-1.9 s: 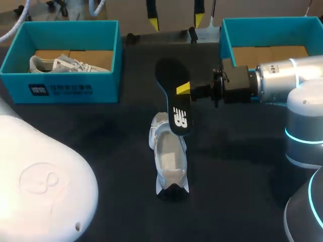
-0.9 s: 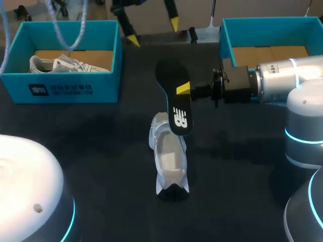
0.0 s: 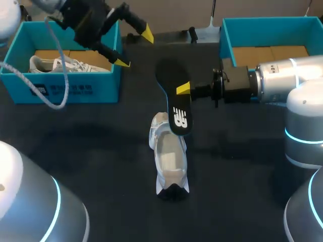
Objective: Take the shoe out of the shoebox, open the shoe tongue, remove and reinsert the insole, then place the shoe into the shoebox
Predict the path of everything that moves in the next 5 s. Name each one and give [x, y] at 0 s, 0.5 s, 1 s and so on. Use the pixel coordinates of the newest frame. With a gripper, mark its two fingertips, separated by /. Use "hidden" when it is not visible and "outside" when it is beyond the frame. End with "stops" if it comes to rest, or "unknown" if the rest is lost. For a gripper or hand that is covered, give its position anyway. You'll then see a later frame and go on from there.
black insole with white logo: [175, 96] [175, 96] [175, 96] [174, 96] [174, 97] [172, 100] [172, 100] [172, 100] [172, 100] [172, 101] [167, 107]
robot's left gripper: [152, 42]/[131, 64] [149, 61]/[135, 82] [140, 65]/[136, 90] [148, 71]/[147, 95] [153, 72]/[153, 95] [163, 76]/[162, 96] [171, 82]/[169, 95] [173, 84]/[172, 92] [175, 86]/[174, 91] [175, 88]/[175, 89] [171, 93]/[171, 94]
robot's right gripper: [177, 93]/[177, 94] [177, 93]/[177, 94] [177, 93]/[177, 94] [177, 93]/[177, 94] [175, 94]/[175, 95] [173, 98]/[173, 99] [173, 98]/[173, 98] [173, 98]/[173, 98] [173, 98]/[173, 98] [173, 96]/[174, 100] [183, 93]/[188, 105]

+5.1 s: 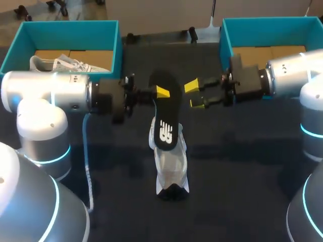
black insole with white logo: [166, 109] [161, 115] [155, 120] [153, 127] [154, 135] [153, 140] [158, 153] [160, 159] [160, 162] [160, 166] [159, 165]
robot's left gripper: [169, 95]/[169, 97] [158, 108]/[158, 109] [159, 109]/[158, 111] [159, 115]/[159, 117] [163, 122]/[163, 124] [160, 126]/[160, 128] [169, 142]/[169, 144] [170, 146]/[170, 148] [168, 156]/[168, 158] [168, 158]/[168, 160] [166, 159]/[166, 161]
robot's right gripper: [185, 91]/[190, 104] [193, 105]/[199, 106] [200, 112]/[202, 104] [204, 128]/[207, 110] [207, 137]/[208, 115] [207, 151]/[207, 125] [207, 165]/[202, 139] [203, 169]/[198, 144] [198, 175]/[195, 150] [193, 173]/[190, 149] [189, 178]/[188, 152]

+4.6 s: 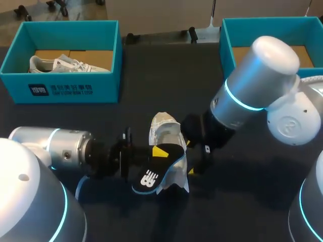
black insole with white logo: [159, 166] [159, 165] [159, 163] [160, 162] [161, 162] [163, 161] [163, 162] [163, 163] [166, 162] [168, 161] [170, 160]
robot's right gripper: [192, 173]/[190, 149] [189, 177]/[188, 152] stops

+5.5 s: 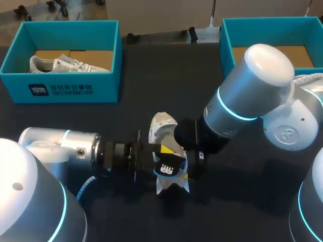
black insole with white logo: [170, 163] [170, 159] [170, 153] [170, 153] [170, 151] [171, 148] stops
robot's left gripper: [173, 154]/[173, 163] [174, 159]/[173, 161] [172, 157]/[172, 158] [176, 153]/[175, 163] [175, 160]/[175, 162] [175, 157]/[175, 158] [177, 153]/[176, 162] [174, 161]/[174, 162] [173, 158]/[173, 159] [175, 158]/[174, 166] [172, 159]/[172, 160]

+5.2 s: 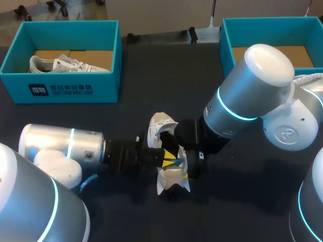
robot's left gripper: [174, 159]/[174, 160] [171, 152]/[168, 165] [165, 154]/[160, 166] [158, 151]/[151, 162] [148, 148]/[139, 157] [141, 150]/[134, 154] [135, 149]/[134, 149] [141, 141]/[141, 141] [150, 142]/[149, 142] [153, 143]/[153, 143] [159, 145]/[158, 145]
robot's right gripper: [187, 178]/[186, 152] [187, 178]/[186, 152] [189, 175]/[188, 149] [218, 166]/[215, 141] [229, 163]/[225, 138] [252, 154]/[249, 130] [262, 156]/[258, 131] [262, 156]/[258, 130] [262, 155]/[258, 130] [275, 150]/[274, 126] [295, 150]/[293, 126]

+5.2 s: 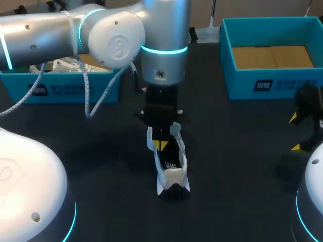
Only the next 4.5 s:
robot's left gripper: [160, 148]/[160, 148] [163, 149]/[162, 149] [165, 158]/[164, 158] [158, 162]/[157, 162] [162, 166]/[161, 166] [169, 165]/[169, 165] [172, 181]/[172, 181] [169, 171]/[169, 171] [162, 170]/[162, 170] [168, 168]/[167, 168]

